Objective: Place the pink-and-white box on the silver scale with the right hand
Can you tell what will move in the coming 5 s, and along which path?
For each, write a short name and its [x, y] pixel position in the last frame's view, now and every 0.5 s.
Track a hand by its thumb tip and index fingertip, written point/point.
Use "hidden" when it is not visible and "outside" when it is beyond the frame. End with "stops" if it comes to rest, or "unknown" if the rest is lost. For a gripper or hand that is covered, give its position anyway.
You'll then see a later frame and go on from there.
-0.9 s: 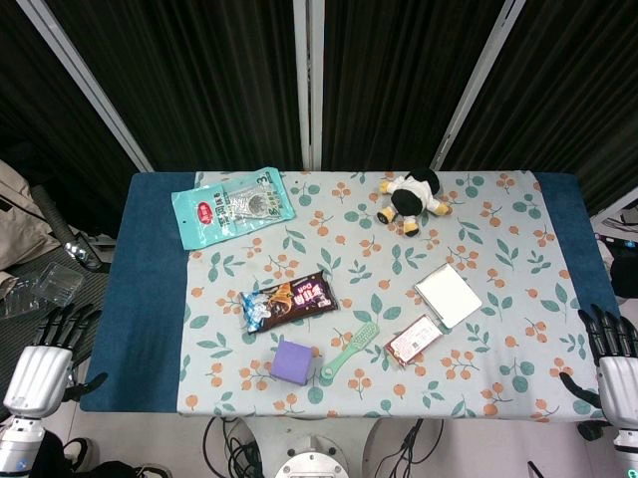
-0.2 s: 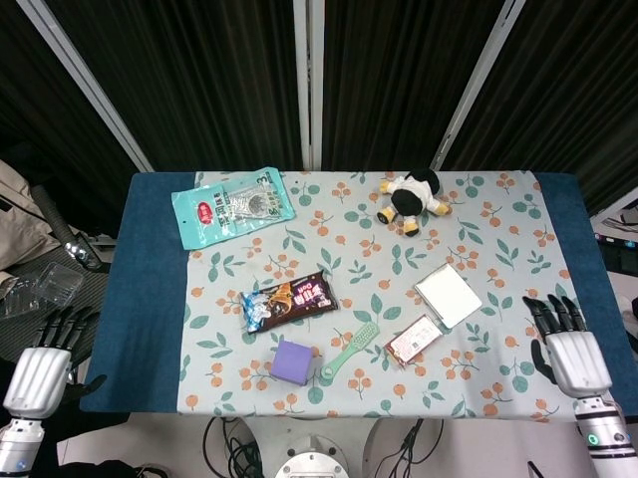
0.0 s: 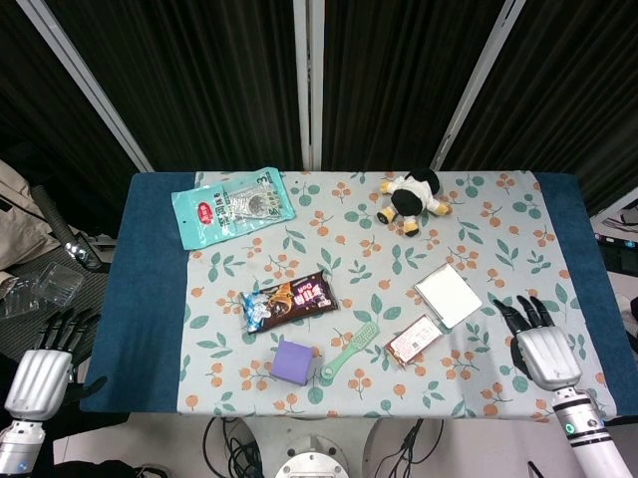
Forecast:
pink-and-white box: [414, 341] [414, 341] [414, 341] [414, 341] [414, 341] [414, 341] [413, 326] [433, 297] [444, 281] stops
left robot hand: [106, 377]/[100, 315] [102, 381]/[96, 319] stops
right robot hand: [514, 339]/[494, 301] [472, 347]/[448, 314] [464, 346]/[440, 314] [462, 342]/[439, 310] [443, 351]/[412, 306] [417, 354]/[383, 311] [417, 340]/[394, 307] [437, 312]/[421, 283] [448, 301]/[428, 262] [474, 316]/[460, 261] [500, 329]/[493, 266]

